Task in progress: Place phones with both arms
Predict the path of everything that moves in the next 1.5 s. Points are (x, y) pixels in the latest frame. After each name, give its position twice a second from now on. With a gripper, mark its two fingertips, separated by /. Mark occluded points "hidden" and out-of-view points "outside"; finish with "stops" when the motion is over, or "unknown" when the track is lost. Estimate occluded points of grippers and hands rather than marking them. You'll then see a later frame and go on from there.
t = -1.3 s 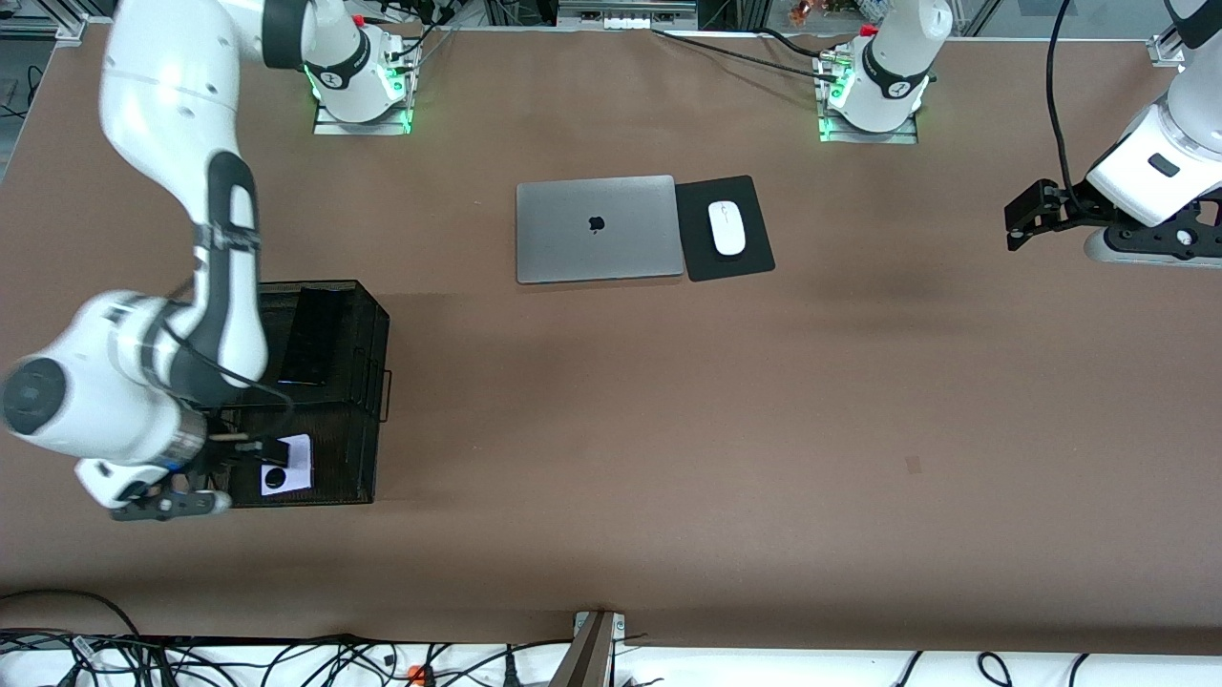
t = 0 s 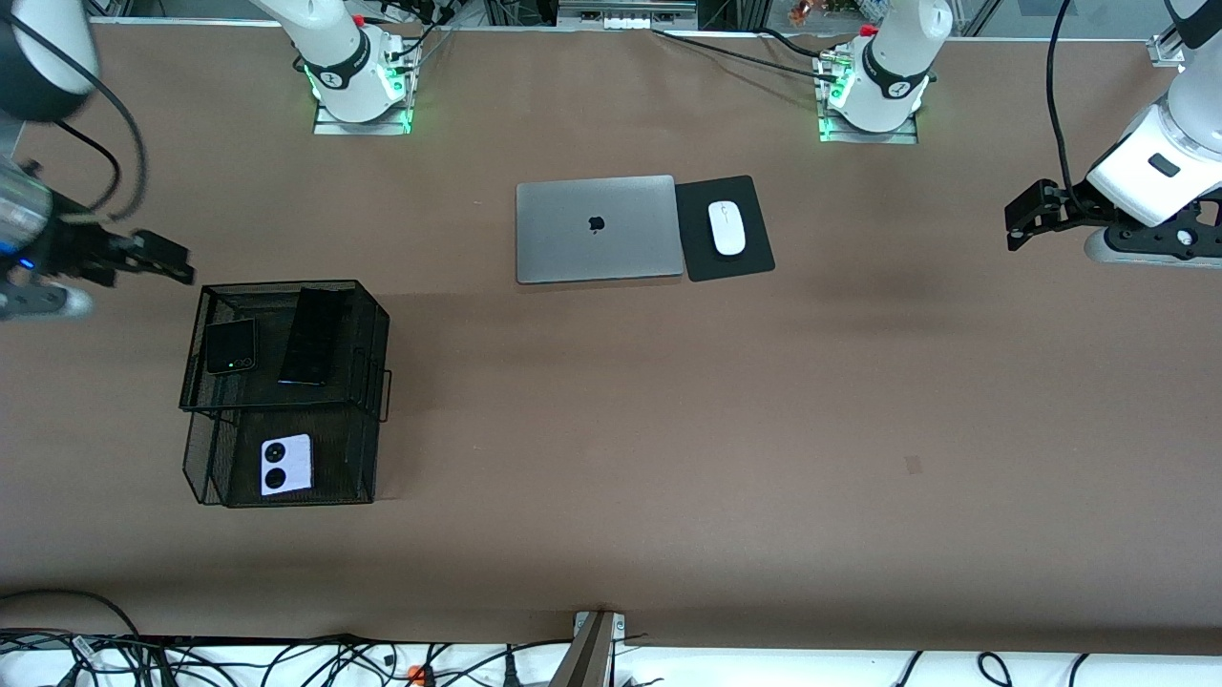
robot's right gripper: (119, 282)/(191, 280) (70, 233)/(146, 236) stops

